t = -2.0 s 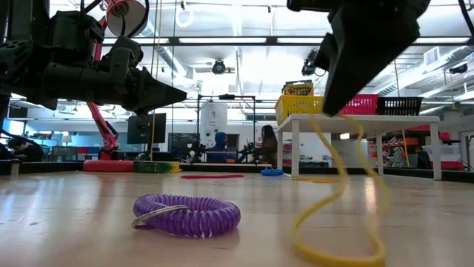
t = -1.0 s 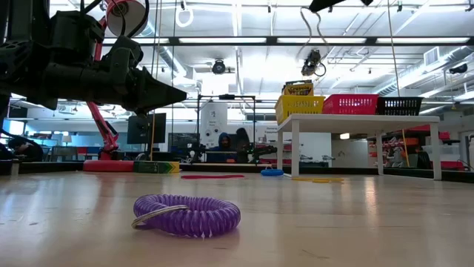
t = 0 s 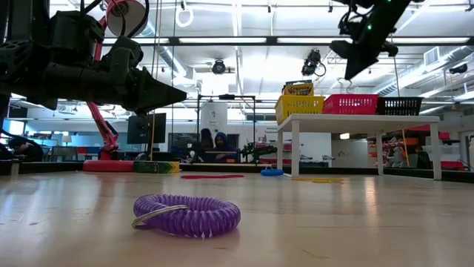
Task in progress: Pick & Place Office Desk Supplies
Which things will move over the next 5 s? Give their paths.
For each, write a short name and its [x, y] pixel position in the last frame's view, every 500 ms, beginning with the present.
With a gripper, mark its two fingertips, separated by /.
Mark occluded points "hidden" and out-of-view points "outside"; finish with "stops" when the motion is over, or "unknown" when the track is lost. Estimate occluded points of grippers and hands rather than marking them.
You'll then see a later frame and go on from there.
robot's left gripper: [186, 97]/[186, 96] [186, 97]/[186, 96] [186, 97]/[186, 96] [186, 97]/[186, 96] [187, 93]/[187, 92] [206, 115]/[207, 113] [189, 145]/[194, 147] [178, 153]/[185, 152] [199, 140]/[192, 131] [208, 137]/[191, 108] [213, 201]/[204, 192]
robot's right gripper: [345, 78]/[346, 78] [335, 68]/[346, 67] [293, 37]/[293, 38] [301, 31]/[301, 32] [296, 46]/[296, 47] [294, 52]/[294, 52] [295, 56]/[295, 56] [295, 56]/[295, 56] [296, 61]/[296, 61] stops

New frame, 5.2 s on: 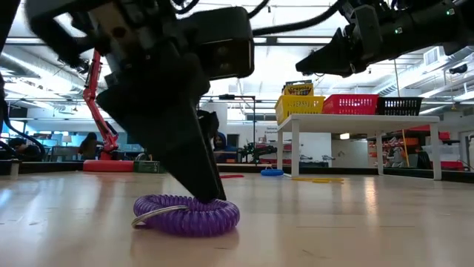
purple coil keychain: [186, 215] [184, 205] [165, 188] [165, 152] [192, 148] [205, 146] [215, 142] [216, 143] [216, 145] stops
robot's left gripper: [204, 209]/[194, 204] [181, 212]/[175, 216] [166, 191]/[165, 191] [182, 135]/[182, 135] [199, 143]/[199, 142] [218, 143]/[218, 142] [218, 137]/[219, 136] [216, 136]/[217, 136] stops
robot's right gripper: [297, 67]/[297, 67] [297, 66]/[297, 66] [309, 53]/[309, 54] [317, 45]/[318, 46] [310, 83]/[311, 87] [237, 120]/[249, 130] [223, 125]/[234, 137] [225, 131]/[236, 142] [223, 135]/[234, 145] [218, 137]/[233, 149] [223, 140]/[225, 141]

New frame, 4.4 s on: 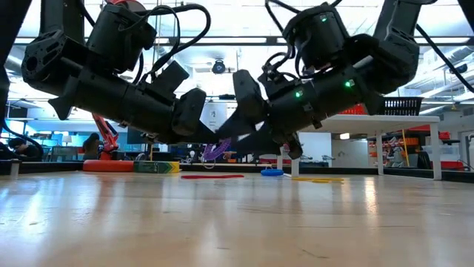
purple coil keychain: [217, 148] [218, 146] [219, 144] [261, 123] [313, 97] [365, 71] [391, 88] hidden hidden hidden hidden
robot's left gripper: [215, 140]/[216, 140] [215, 140]/[216, 140] [214, 137]/[218, 136] [186, 104]/[190, 99] [155, 101]/[155, 96] stops
robot's right gripper: [216, 133]/[232, 146] [222, 139]/[225, 142] [222, 139]/[224, 140] [226, 133]/[227, 133] [284, 58]/[285, 59] [362, 43]/[363, 43] [393, 88]/[395, 87] [389, 85]/[400, 79] [360, 78]/[368, 77] [310, 59]/[311, 60] [287, 72]/[287, 72]

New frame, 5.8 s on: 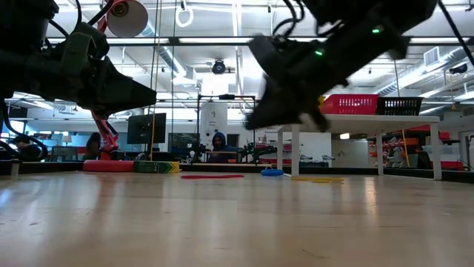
red rubber band: [213, 177] [213, 177] [213, 177] [213, 176] [215, 175] [213, 172] [217, 159] [244, 111] [301, 71] [327, 78] [341, 96]
robot's right gripper: [252, 129]/[255, 131] [203, 143]/[209, 145] [215, 161]/[221, 160] [213, 157]/[217, 155] [209, 177]/[213, 174] [210, 176]/[210, 176] [211, 143]/[211, 143] [248, 65]/[248, 65] [299, 27]/[299, 27] [330, 43]/[330, 43] [339, 80]/[339, 80]

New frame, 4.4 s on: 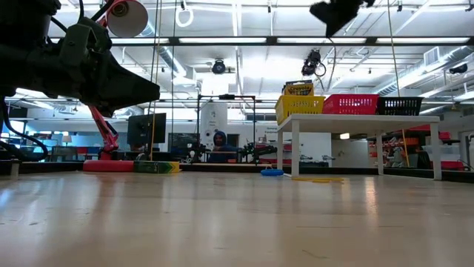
red rubber band: [324, 75] [338, 92] hidden hidden hidden hidden hidden hidden hidden hidden hidden
robot's left gripper: [159, 96]/[159, 90] [159, 96]/[159, 90] [159, 96]/[159, 90] [159, 96]/[159, 90] [164, 88]/[164, 81] [181, 60]/[182, 52] [197, 40]/[199, 30] [175, 116]/[180, 112] [163, 142]/[170, 142] [154, 148]/[159, 150] [144, 152]/[145, 152]
robot's right gripper: [325, 35]/[325, 35] [339, 73]/[339, 73] [339, 80]/[347, 76] [309, 64]/[309, 64] [300, 74]/[300, 75] [302, 76]/[302, 77] [302, 77]/[302, 78] stops

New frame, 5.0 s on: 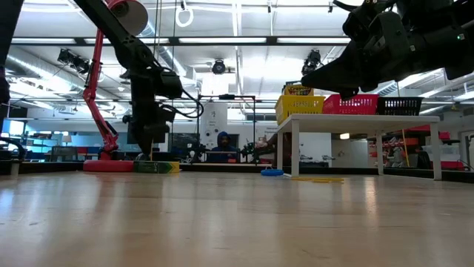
green and yellow crayon box: [156, 167] [161, 167] [171, 167] [181, 168] [192, 169] [197, 169] [201, 170] [206, 170] [211, 170] stops
robot's left gripper: [144, 152]/[145, 152] [148, 161]/[148, 161] [165, 162]/[165, 162] [169, 152]/[170, 153] [171, 163]/[171, 163] [167, 153]/[168, 153] [172, 168]/[176, 165] [176, 171]/[180, 167] [181, 174]/[183, 172] [182, 158]/[182, 158] [176, 150]/[178, 148]

